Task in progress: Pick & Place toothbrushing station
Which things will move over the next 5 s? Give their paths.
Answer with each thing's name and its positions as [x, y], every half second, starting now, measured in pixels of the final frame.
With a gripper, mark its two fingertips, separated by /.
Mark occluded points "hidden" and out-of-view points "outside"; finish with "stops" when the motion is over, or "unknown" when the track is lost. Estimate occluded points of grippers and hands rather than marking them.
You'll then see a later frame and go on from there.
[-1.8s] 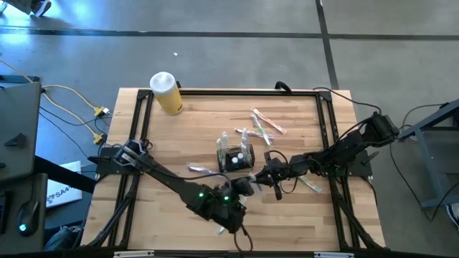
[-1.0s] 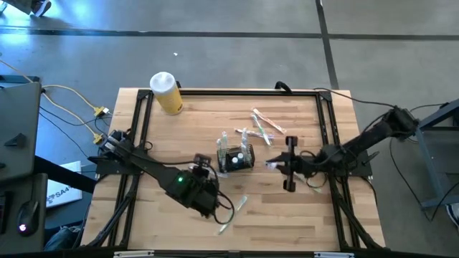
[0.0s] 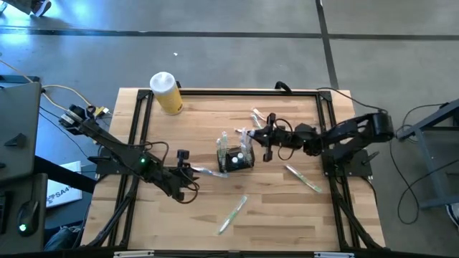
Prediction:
robot's left gripper: [200, 172]/[199, 177] [201, 174]/[200, 178] [202, 176]/[201, 181] [202, 176]/[201, 181] [202, 177]/[201, 182] [202, 179]/[200, 184] [205, 181]/[204, 186] [205, 181]/[204, 186] [208, 183]/[207, 187] [212, 178]/[211, 183] [216, 178]/[215, 184]
robot's right gripper: [247, 133]/[247, 133] [244, 137]/[244, 137] [244, 141]/[244, 141] [243, 144]/[245, 140] [246, 142]/[250, 131] [269, 123]/[277, 116] [276, 120]/[283, 115] [273, 128]/[279, 123] [277, 127]/[279, 126] [281, 120]/[282, 120] [280, 127]/[280, 126]

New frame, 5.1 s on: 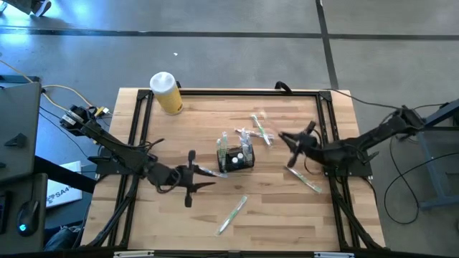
wrapped pink toothbrush: [273, 127] [256, 161] [250, 166] [250, 163] [249, 163] [248, 163] [245, 163] [238, 162] [221, 155] [210, 149] [209, 146]
robot's left gripper: [217, 177]/[216, 183] [228, 168]/[227, 173] [237, 154]/[235, 165] [243, 155]/[242, 169] [250, 156]/[249, 171] [250, 156]/[249, 167] [249, 164]/[249, 165] [245, 165]/[245, 166] [221, 157]/[221, 158] [218, 147]/[219, 148] [219, 147]/[219, 148]
robot's right gripper: [278, 134]/[278, 133] [261, 163]/[261, 162] [256, 168]/[256, 167] [254, 165]/[254, 164] [253, 165]/[253, 164] [253, 165]/[253, 164] [252, 169]/[253, 167] [257, 169]/[263, 156] [262, 169]/[269, 156] stops

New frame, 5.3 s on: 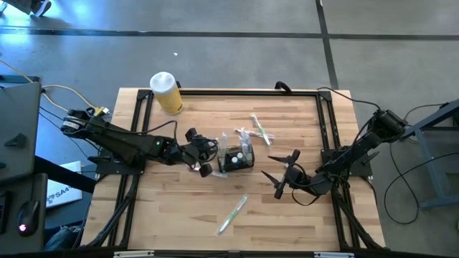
wrapped pink toothbrush: [209, 147] [212, 150] [213, 152] [212, 152] [211, 150] [214, 152] [218, 153] [221, 153] stops
robot's left gripper: [216, 149]/[217, 149] [221, 150]/[221, 150] [224, 152]/[225, 154] [223, 152]/[224, 156] [227, 145]/[227, 149] [223, 148]/[223, 152] [228, 147]/[229, 151] [235, 147]/[235, 152] [215, 186]/[213, 191] [213, 172]/[212, 176] [216, 175]/[215, 180]

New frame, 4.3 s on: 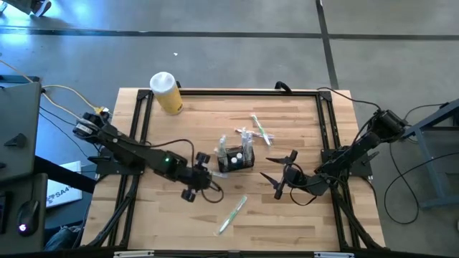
robot's left gripper: [210, 177]/[209, 181] [216, 175]/[215, 180] [214, 175]/[213, 180] [215, 176]/[212, 184] [213, 175]/[211, 185] [209, 166]/[208, 175] [209, 164]/[208, 173] [207, 168]/[206, 177] [204, 173]/[204, 173] stops

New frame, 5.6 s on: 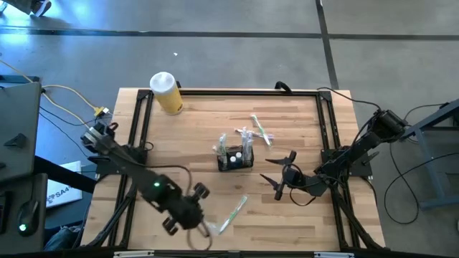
wrapped blue toothbrush: [203, 220] [217, 217] [235, 199] [247, 186] [251, 180] [252, 178] [257, 177] [261, 168] [263, 150] [255, 151] [250, 152]
robot's left gripper: [201, 211]/[200, 211] [218, 213]/[218, 213] [241, 194]/[240, 195] [252, 185]/[252, 185] [254, 179]/[254, 179] [254, 178]/[254, 179] [250, 181]/[249, 185] [239, 166]/[239, 174] [225, 155]/[227, 163] stops
robot's right gripper: [260, 174]/[265, 161] [259, 193]/[259, 178] [261, 197]/[259, 181] [258, 190]/[257, 174] [255, 187]/[253, 172] [254, 184]/[253, 177] [253, 182]/[253, 181] [260, 167]/[260, 167] [255, 152]/[255, 152] [250, 154]/[250, 153] [247, 155]/[247, 154]

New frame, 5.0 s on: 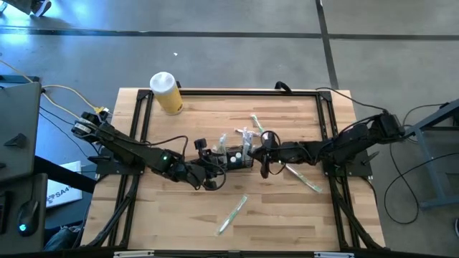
robot's left gripper: [224, 155]/[225, 163] [223, 155]/[225, 163] [229, 169]/[230, 177] [236, 182]/[237, 190] [241, 194]/[242, 202] [243, 197]/[245, 204] [240, 196]/[243, 203] [241, 200]/[244, 207] [237, 198]/[239, 204] [235, 200]/[235, 201] [232, 193]/[232, 193]
robot's right gripper: [247, 155]/[247, 154] [247, 164]/[249, 153] [260, 176]/[259, 162] [264, 185]/[261, 172] [265, 198]/[262, 184] [268, 206]/[265, 193] [268, 206]/[265, 192] [268, 206]/[265, 192] [268, 206]/[265, 192] [268, 206]/[265, 193] [270, 209]/[267, 196]

